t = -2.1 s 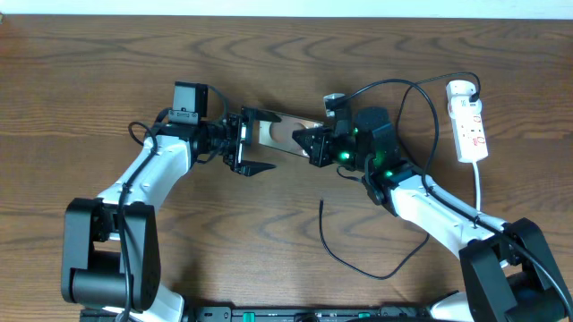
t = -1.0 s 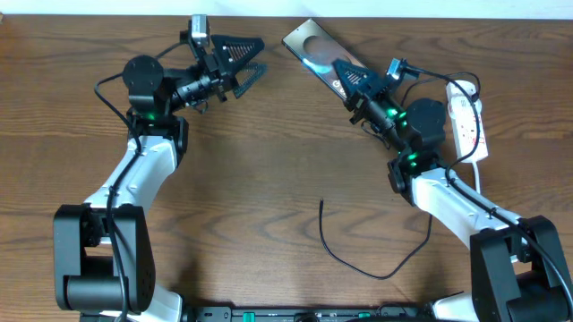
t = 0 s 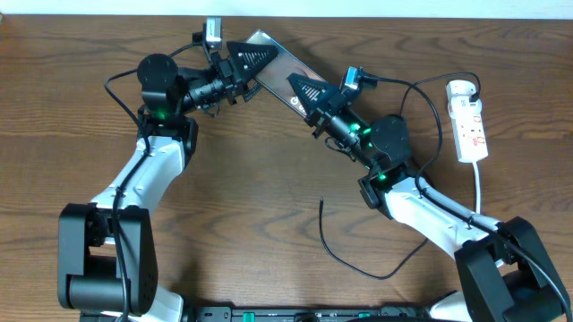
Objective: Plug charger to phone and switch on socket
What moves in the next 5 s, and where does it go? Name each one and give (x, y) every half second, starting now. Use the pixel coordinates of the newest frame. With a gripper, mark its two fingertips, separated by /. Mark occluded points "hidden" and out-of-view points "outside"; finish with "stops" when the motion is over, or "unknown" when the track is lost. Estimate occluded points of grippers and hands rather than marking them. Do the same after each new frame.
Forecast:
Galaxy smartphone: (283, 73) (284, 72) (286, 69) (285, 67) (283, 66) (282, 65) (281, 64) (281, 63) (295, 66) (298, 66) (291, 71)
robot's left gripper: (272, 66)/(274, 49) (276, 57)/(280, 39) (274, 51)/(276, 33) (278, 48)/(280, 33) (279, 52)/(280, 37) (280, 50)/(280, 33) (281, 46)/(278, 29) (281, 44)/(277, 28) (282, 49)/(279, 30) (275, 47)/(273, 28) (286, 53)/(286, 35)
robot's right gripper: (291, 80)/(290, 80) (291, 79)/(291, 79) (292, 77)/(292, 77) (290, 75)/(290, 75) (289, 76)/(289, 76) (288, 76)/(288, 76) (288, 75)/(288, 75) (289, 73)/(289, 73) (300, 72)/(300, 72) (302, 72)/(302, 73) (296, 77)/(296, 78)

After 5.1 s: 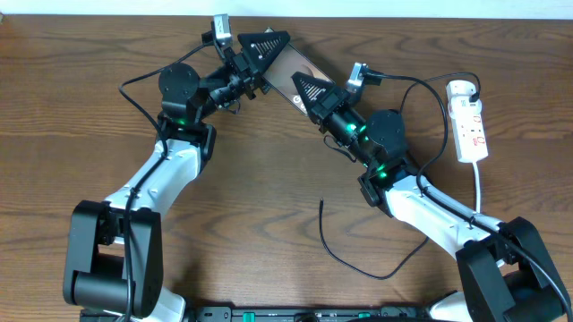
Galaxy smartphone: (290, 72) (290, 69) (290, 65) (290, 63) (284, 63) (254, 58) (219, 57) (196, 84) (217, 104) (230, 109) (230, 109)
robot's left gripper: (286, 53)/(287, 35) (287, 49)/(287, 35) (286, 44)/(286, 40) (286, 42)/(286, 41) (288, 42)/(288, 41) (287, 41)/(287, 40) (212, 36)/(211, 35) (193, 67)/(193, 66) (234, 90)/(234, 90) stops
robot's right gripper: (296, 78)/(296, 78) (296, 76)/(296, 77) (295, 73)/(295, 74) (296, 73)/(296, 73) (291, 75)/(292, 79) (287, 72)/(292, 87) (283, 79)/(293, 92) (284, 100)/(315, 108) (289, 160)/(328, 147) (298, 199)/(333, 193) (304, 218)/(326, 217)

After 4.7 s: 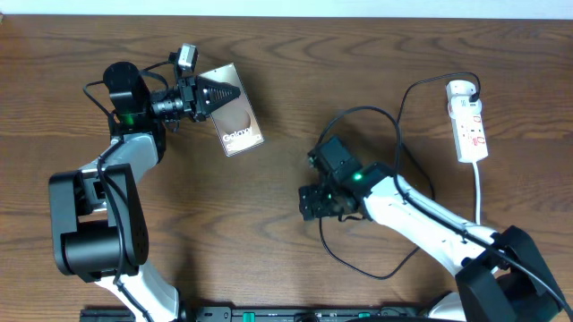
Galaxy smartphone: (230, 109) (230, 109) (230, 109) (230, 109) (230, 109) (226, 108) (220, 106) stops
black charger cable: (407, 182) (407, 182) (407, 182) (407, 182) (407, 182) (397, 174) (383, 165) (378, 163) (375, 162) (372, 161) (370, 158)
robot's left gripper: (237, 91)/(237, 91) (237, 91)/(237, 91) (237, 91)/(237, 91) (237, 91)/(237, 91) (237, 91)/(237, 91) (236, 91)/(236, 90) (225, 87)/(225, 87) stops
robot's right gripper: (302, 207)/(333, 203) (305, 220)/(329, 220) (309, 214)/(330, 216) (315, 214)/(322, 215) (318, 215)/(318, 215) (294, 196)/(294, 196) (280, 177)/(280, 177) (269, 183)/(269, 183) (265, 174)/(265, 174) (259, 173)/(259, 173) (255, 167)/(255, 167)

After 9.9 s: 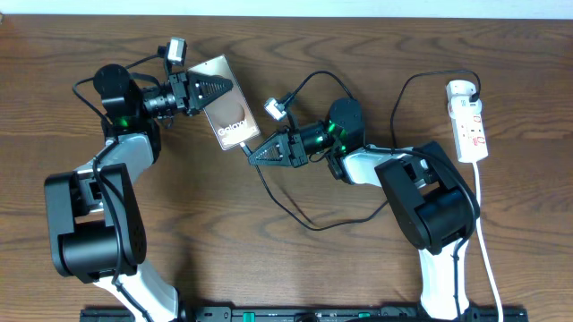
Galaxy smartphone: (224, 102) (221, 100) (220, 98) (220, 95) (219, 94) (219, 93) (218, 89) (218, 85) (220, 81) (218, 76) (217, 77)
black charger cable: (367, 156) (367, 155) (366, 153) (366, 152) (365, 151) (365, 151) (367, 148) (370, 146) (371, 145) (367, 142) (365, 138)
robot's left gripper: (230, 84)/(230, 83) (229, 82)/(229, 82) (228, 79)/(228, 79) (226, 75)/(226, 75) (226, 76)/(226, 75) (226, 76)/(226, 75) (223, 69)/(223, 69) (222, 67)/(222, 66) (226, 63)/(226, 62) (223, 57)/(223, 57) (230, 61)/(230, 60)
robot's right gripper: (251, 160)/(251, 160) (250, 156)/(250, 156) (249, 153)/(249, 153) (248, 149)/(248, 149) (248, 149)/(248, 149) (248, 149)/(248, 149) (250, 143)/(250, 143) (258, 133)/(258, 133) (257, 131)/(257, 131) (251, 128)/(251, 128) (248, 112)/(248, 112)

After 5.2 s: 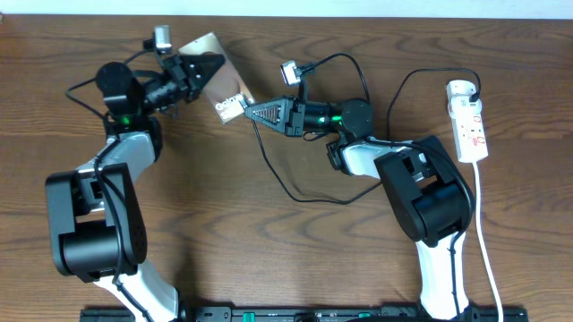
Galaxy smartphone: (217, 78) (176, 74) (167, 76) (178, 78) (185, 78) (185, 77) (184, 76) (186, 76) (193, 76) (189, 76) (185, 76)
black charger cable: (364, 136) (361, 140) (362, 143) (354, 142) stops
robot's left gripper: (221, 58)/(221, 57) (177, 55)/(177, 54) (169, 57)/(169, 57) (176, 59)/(176, 58) (190, 59)/(189, 59) (186, 55)/(186, 54) (187, 56)/(187, 56) (188, 56)/(188, 56) (197, 56)/(197, 56) (178, 55)/(178, 55) (189, 56)/(189, 55)
robot's right gripper: (247, 112)/(247, 112) (242, 124)/(242, 124) (242, 130)/(242, 130) (229, 131)/(229, 131) (218, 133)/(218, 133) (221, 130)/(221, 130) stops

